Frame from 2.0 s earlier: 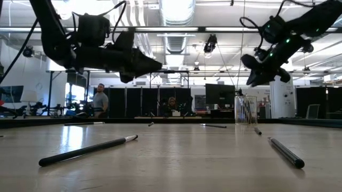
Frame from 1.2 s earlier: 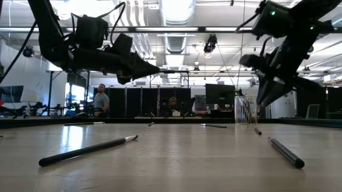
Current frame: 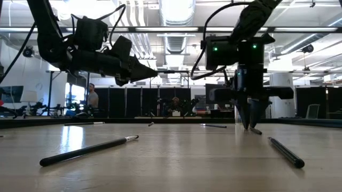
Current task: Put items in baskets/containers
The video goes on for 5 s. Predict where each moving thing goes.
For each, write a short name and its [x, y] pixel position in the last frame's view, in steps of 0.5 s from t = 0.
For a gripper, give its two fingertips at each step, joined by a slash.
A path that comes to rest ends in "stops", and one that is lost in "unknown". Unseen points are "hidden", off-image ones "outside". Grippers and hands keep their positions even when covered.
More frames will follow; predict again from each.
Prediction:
small black makeup brush: [255, 130] [275, 130] [250, 97] [239, 75] [248, 79] [249, 98] [246, 108] stops
thin black makeup brush: [151, 124] [151, 124] [151, 124] [151, 124] [151, 124] [151, 124] [151, 124] [151, 124] [152, 124] [145, 124] [145, 116]
robot's left gripper: [156, 74]/[156, 74] [156, 74]/[156, 74] [155, 73]/[155, 73] [155, 72]/[155, 71] [155, 71]/[155, 71] [154, 76]/[154, 75] [153, 86]/[153, 85] [148, 105]/[151, 105] [149, 120]/[154, 119] [149, 123]/[151, 123] [145, 122]/[146, 122]
robot's right gripper: [248, 129]/[252, 129] [251, 126]/[252, 126] [231, 83]/[231, 83] [228, 56]/[228, 56] [244, 66]/[244, 66] [246, 80]/[246, 80] [241, 83]/[245, 84] [239, 80]/[239, 80] stops

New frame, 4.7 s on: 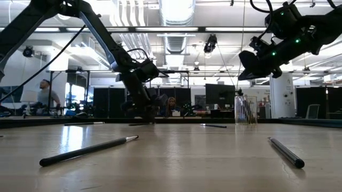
thin black makeup brush: [141, 124] [147, 111] [160, 84] [179, 47] [180, 42] [197, 57] [219, 76] [241, 95] [246, 107] stops
robot's left gripper: [147, 124]/[148, 124] [146, 115]/[146, 115] [175, 60]/[175, 60] [185, 26]/[185, 26] [186, 21]/[186, 21] [186, 23]/[186, 23] [176, 31]/[177, 27] [170, 47]/[172, 43] [170, 50]/[171, 47] [167, 64]/[169, 61] [143, 91]/[143, 91]
robot's right gripper: [239, 79]/[239, 79] [239, 80]/[239, 80] [222, 60]/[222, 60] [195, 34]/[195, 42] [182, 30]/[182, 36] [182, 31]/[182, 32] [218, 56]/[218, 56] [240, 82]/[241, 82] [241, 94]/[244, 94] [241, 80]/[243, 81] [244, 73]/[244, 73]

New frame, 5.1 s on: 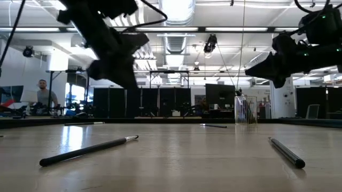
black makeup brush: [1, 136] [1, 136] hidden hidden hidden [37, 106] [107, 88] [178, 70] [207, 58] [208, 55] [227, 57]
robot's left gripper: [134, 91]/[134, 91] [28, 101]/[39, 101] outside/[4, 119] outside outside [70, 91]/[70, 91] [168, 41]/[168, 41] [195, 43]/[195, 43] [201, 35]/[201, 35] [201, 32]/[201, 32] [189, 42]/[189, 37]
robot's right gripper: [245, 73]/[245, 73] [245, 70]/[245, 70] [245, 70]/[245, 70] [245, 70]/[245, 71] [245, 71]/[245, 71] [245, 71]/[245, 71] [246, 70]/[246, 70] [238, 55]/[237, 60] [211, 41]/[210, 50] [201, 43]/[200, 47] [217, 48]/[217, 48]

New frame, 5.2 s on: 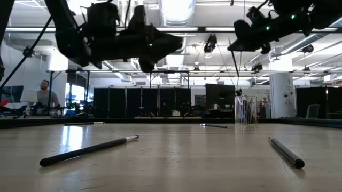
black makeup brush: [234, 58] [242, 81] [244, 100] [245, 108] stops
fine-tipped black makeup brush: [286, 152] [286, 152] [286, 152] [286, 152] [286, 152] [286, 152] [286, 152] [288, 152] [290, 152] [311, 149] [297, 127]
robot's left gripper: [179, 46]/[180, 42] [165, 61]/[165, 57] [165, 61]/[165, 58] [163, 70]/[164, 67] [157, 75]/[157, 75] [156, 77]/[156, 77] [155, 78]/[155, 78] stops
robot's right gripper: [229, 51]/[229, 51] [236, 72]/[236, 72] [236, 91]/[236, 91] [241, 85]/[246, 86] [249, 76]/[249, 76] [255, 74]/[255, 74] [263, 96]/[265, 96] [266, 127]/[280, 127] [267, 140]/[273, 141] [271, 142]/[272, 142] [246, 98]/[246, 98]

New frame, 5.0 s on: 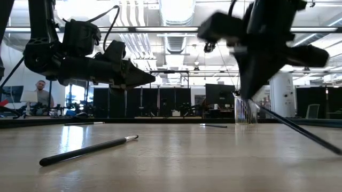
fine-tipped black makeup brush: [297, 127] [222, 73] [241, 66] [247, 75] [245, 92] [246, 104] [246, 108] stops
robot's left gripper: [154, 79]/[154, 79] [154, 79]/[154, 79] [154, 79]/[154, 79] [154, 79]/[154, 79] [154, 79]/[154, 79] [154, 79]/[154, 79] [154, 93]/[154, 93] [151, 97]/[151, 97] [115, 94]/[115, 94] [106, 108]/[111, 109] [102, 116]/[107, 118]
robot's right gripper: [246, 98]/[246, 98] [227, 43]/[227, 43] [244, 38]/[244, 38] [247, 56]/[247, 56] [242, 78]/[242, 78] [242, 92]/[243, 92] [242, 77]/[246, 77] [233, 57]/[233, 57] [243, 45]/[243, 45] stops

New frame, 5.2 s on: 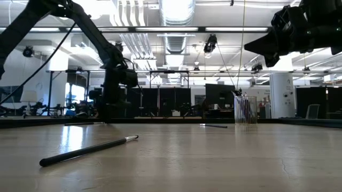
black makeup brush with silver ferrule: [84, 124] [83, 124] [98, 111] [130, 94] [174, 72] [194, 63] [200, 61] [206, 59] [239, 66] [244, 84] [243, 79]
robot's left gripper: [99, 118]/[104, 120] [98, 123]/[100, 123] [103, 108]/[103, 108] [139, 75]/[139, 75] [168, 41]/[168, 40] [187, 36]/[187, 36] [187, 36]/[187, 36] [186, 39]/[186, 38] [180, 52]/[181, 48] [179, 55]/[180, 51] [179, 56]/[180, 52]
robot's right gripper: [244, 47]/[244, 47] [244, 47]/[244, 48] [245, 54]/[245, 55] [245, 56]/[245, 56] [236, 50]/[235, 53] [204, 38]/[203, 47] [186, 43]/[186, 50] [190, 43]/[190, 43] [228, 54]/[228, 54] [235, 71]/[235, 71] [235, 62]/[235, 62]

